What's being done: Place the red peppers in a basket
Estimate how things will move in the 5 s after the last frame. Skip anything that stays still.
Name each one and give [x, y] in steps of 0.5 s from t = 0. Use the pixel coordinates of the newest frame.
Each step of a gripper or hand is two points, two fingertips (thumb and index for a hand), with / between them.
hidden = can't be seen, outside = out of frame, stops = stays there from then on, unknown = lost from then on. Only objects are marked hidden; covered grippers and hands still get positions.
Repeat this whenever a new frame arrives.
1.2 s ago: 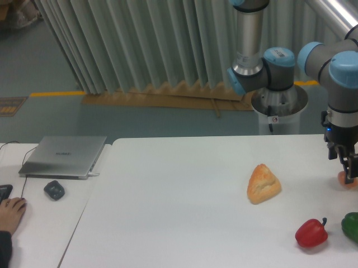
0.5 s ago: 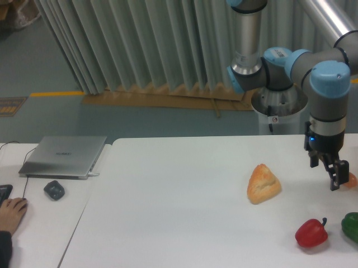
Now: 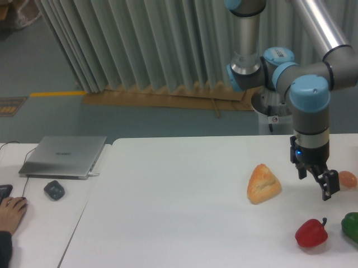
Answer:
red bell pepper: [311, 233] [311, 233] [311, 233] [311, 233] [310, 233] [306, 227] [310, 212] [328, 190] [345, 168] [357, 153] hidden
human hand: [1, 204]/[11, 197] [1, 205]/[11, 198] [1, 205]/[11, 199] [1, 205]/[11, 199] [1, 205]/[11, 199] [2, 205]/[13, 198] [2, 205]/[14, 198] [3, 204]/[17, 197] [3, 203]/[19, 197] stops
gripper: [326, 197]/[303, 178] [325, 206]/[297, 190] [324, 217]/[296, 203] [328, 230]/[300, 214] [326, 235]/[299, 218] [318, 230]/[303, 221] [315, 214]/[303, 207] [348, 190]/[337, 182] outside outside outside

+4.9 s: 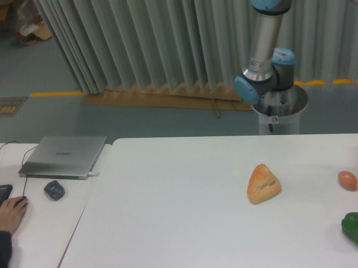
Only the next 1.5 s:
human hand: [4, 203]/[21, 197] [4, 203]/[21, 197] [3, 203]/[19, 197] [2, 203]/[13, 197]

